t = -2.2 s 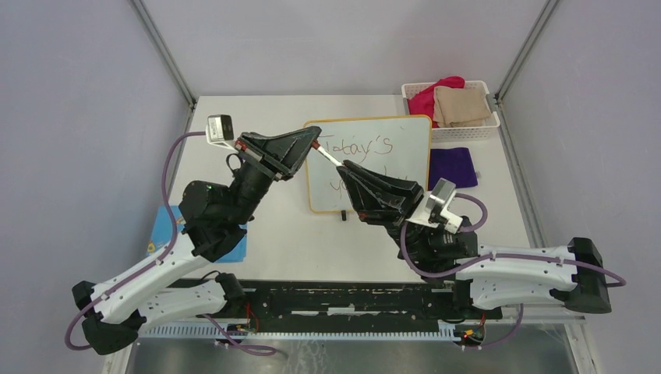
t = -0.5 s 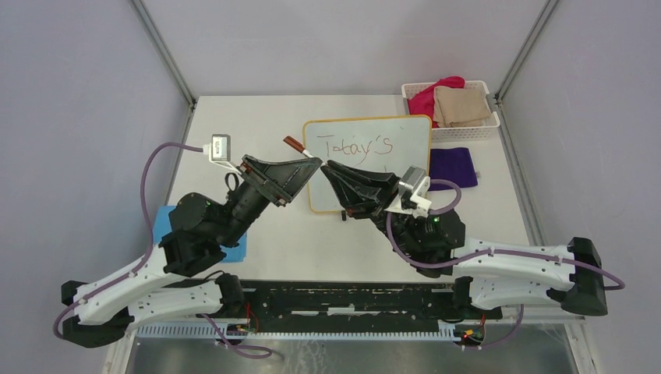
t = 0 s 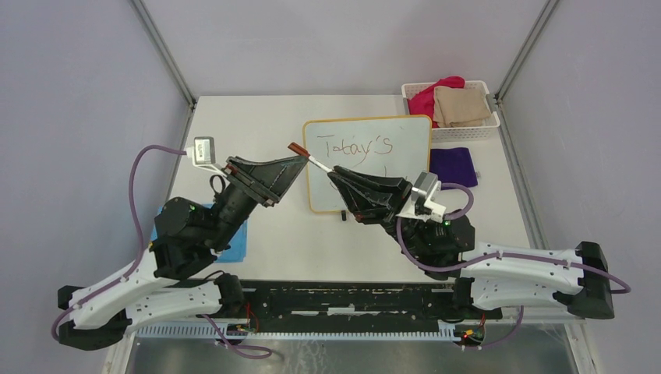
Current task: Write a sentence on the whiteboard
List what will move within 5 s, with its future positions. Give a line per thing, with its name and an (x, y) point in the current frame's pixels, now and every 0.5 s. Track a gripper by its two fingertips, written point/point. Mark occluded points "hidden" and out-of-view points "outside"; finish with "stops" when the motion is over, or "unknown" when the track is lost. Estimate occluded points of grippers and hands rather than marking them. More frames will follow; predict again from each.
white marker with red cap: (317, 162) (315, 166) (314, 167) (315, 162) (317, 157) (322, 163) (326, 167) (324, 168) (313, 171) (267, 192) (255, 199)
robot's left gripper: (306, 156)/(309, 155) (308, 156)/(311, 155) (307, 152)/(308, 152) (328, 144)/(329, 144) (338, 156)/(339, 157) (316, 162)/(320, 163) (326, 163)/(331, 164) (332, 164)/(334, 164) (325, 166)/(325, 166) (273, 185)/(273, 185) (255, 192)/(255, 192)
robot's right gripper: (331, 171)/(333, 167) (332, 175)/(334, 172) (331, 178)/(333, 174) (340, 167)/(343, 164) (336, 164)/(339, 160) (338, 173)/(341, 170) (340, 175)/(342, 172) (339, 177)/(341, 174) (332, 191)/(345, 174) (367, 201)/(382, 186) (362, 214)/(376, 201)

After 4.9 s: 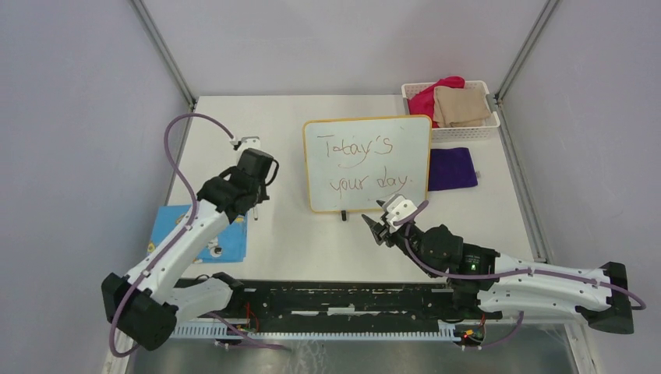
white marker with red cap: (254, 199) (266, 196) (269, 195) (270, 196) (272, 199) (274, 200) stops
robot's left gripper: (255, 192)/(255, 192) (267, 191)/(267, 191) (269, 190)/(269, 190) (270, 192)/(270, 192) (273, 197)/(274, 197) (273, 198)/(275, 198) stops

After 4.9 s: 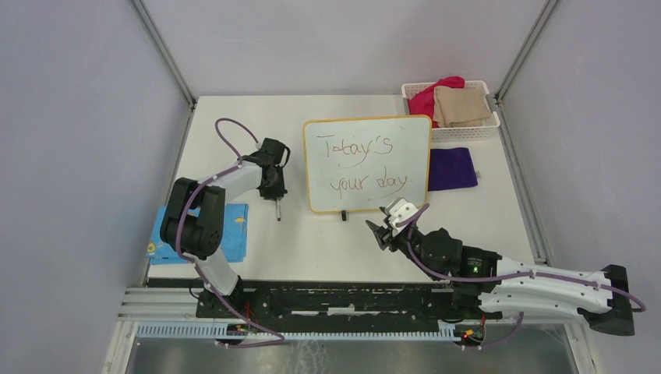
robot's left gripper: (276, 199)/(279, 198) (268, 192)/(279, 190) (261, 170)/(276, 167) (256, 167)/(272, 165) (258, 168)/(282, 167) (256, 144)/(284, 143) (260, 138)/(289, 138) (252, 144)/(284, 144) (229, 114)/(266, 109) (252, 99)/(289, 96) (269, 125)/(303, 126)
robot's right gripper: (366, 220)/(379, 208) (366, 218)/(379, 206) (359, 209)/(373, 196) (336, 202)/(365, 180) (362, 156)/(396, 149) (433, 141)/(471, 148) (421, 119)/(464, 120) (408, 140)/(450, 134) (427, 137)/(470, 133) (422, 137)/(464, 137) (404, 136)/(445, 136)

